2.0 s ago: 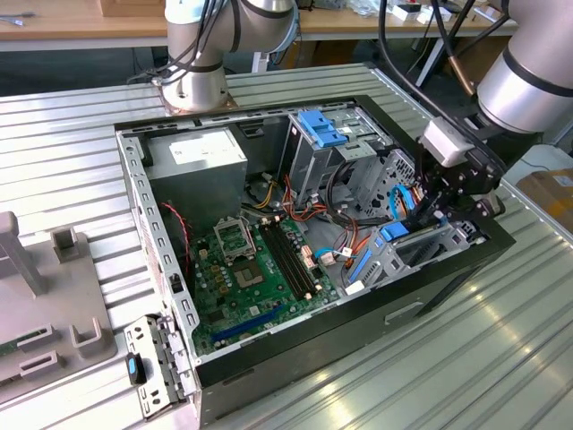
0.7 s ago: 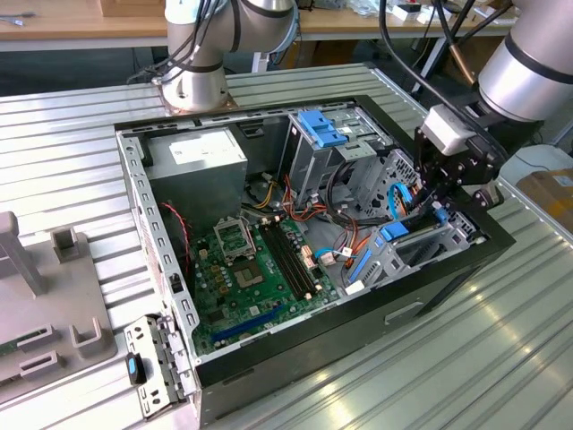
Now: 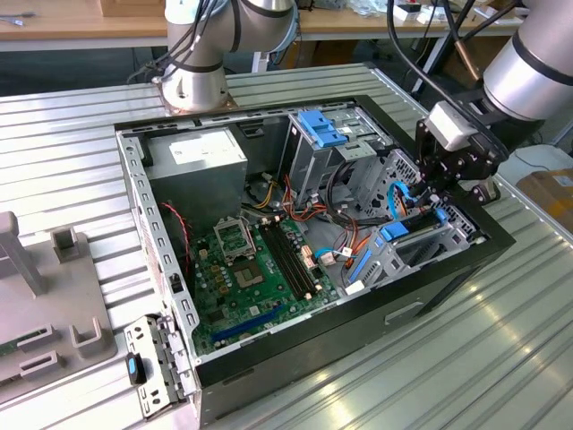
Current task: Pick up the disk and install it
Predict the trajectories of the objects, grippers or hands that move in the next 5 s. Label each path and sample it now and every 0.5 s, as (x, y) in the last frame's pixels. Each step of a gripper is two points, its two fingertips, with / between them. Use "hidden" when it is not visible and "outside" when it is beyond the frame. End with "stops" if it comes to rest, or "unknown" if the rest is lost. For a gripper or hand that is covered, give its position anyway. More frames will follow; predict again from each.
gripper: (419, 193)/(425, 201) (420, 192)/(426, 200) (423, 195)/(429, 203) (421, 199)/(427, 207) (423, 200)/(428, 208) (424, 202)/(430, 210) (424, 201)/(429, 209) (426, 198)/(432, 206) (431, 191)/(437, 199) stops

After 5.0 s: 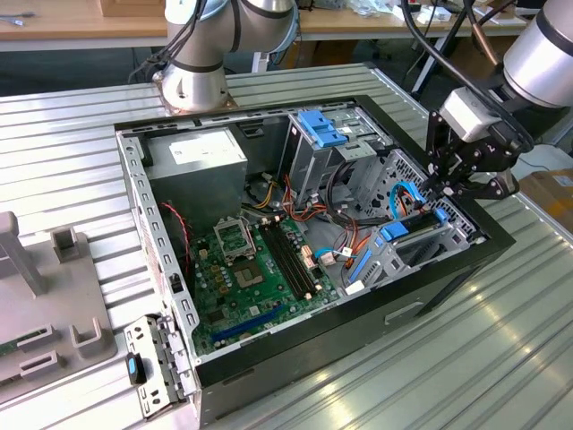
gripper: (432, 187)/(438, 195) (428, 188)/(435, 196) (428, 187)/(434, 196) (428, 187)/(434, 196) (428, 188)/(434, 196) (426, 191)/(432, 199) (426, 191)/(432, 199) (426, 192)/(431, 200) (425, 191)/(432, 201) (423, 193)/(432, 205) (422, 194)/(432, 206)

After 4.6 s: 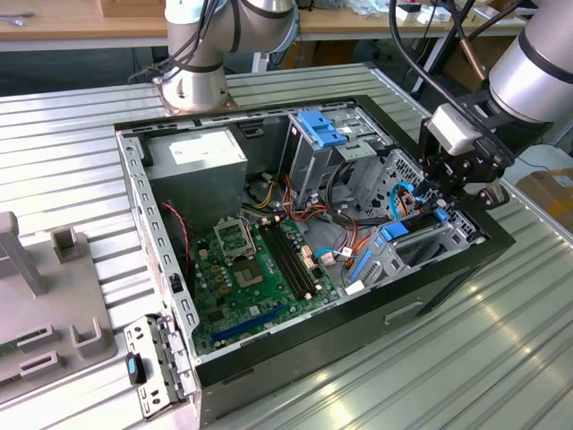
gripper: (423, 193)/(432, 206) (422, 194)/(431, 206) (422, 194)/(431, 207) (425, 198)/(428, 202) (425, 198)/(428, 202) (425, 204)/(428, 208) (423, 206)/(426, 210) (423, 206)/(426, 210) stops

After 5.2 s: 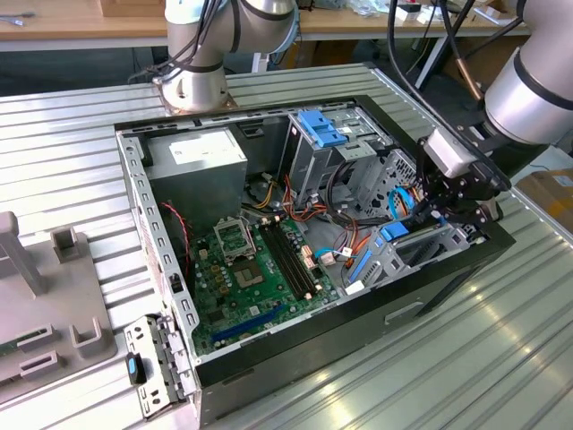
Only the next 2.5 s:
gripper: (423, 212)/(426, 215) (423, 213)/(425, 217) (422, 214)/(425, 217) (418, 208)/(429, 223) (424, 200)/(435, 215) (433, 187)/(445, 203)

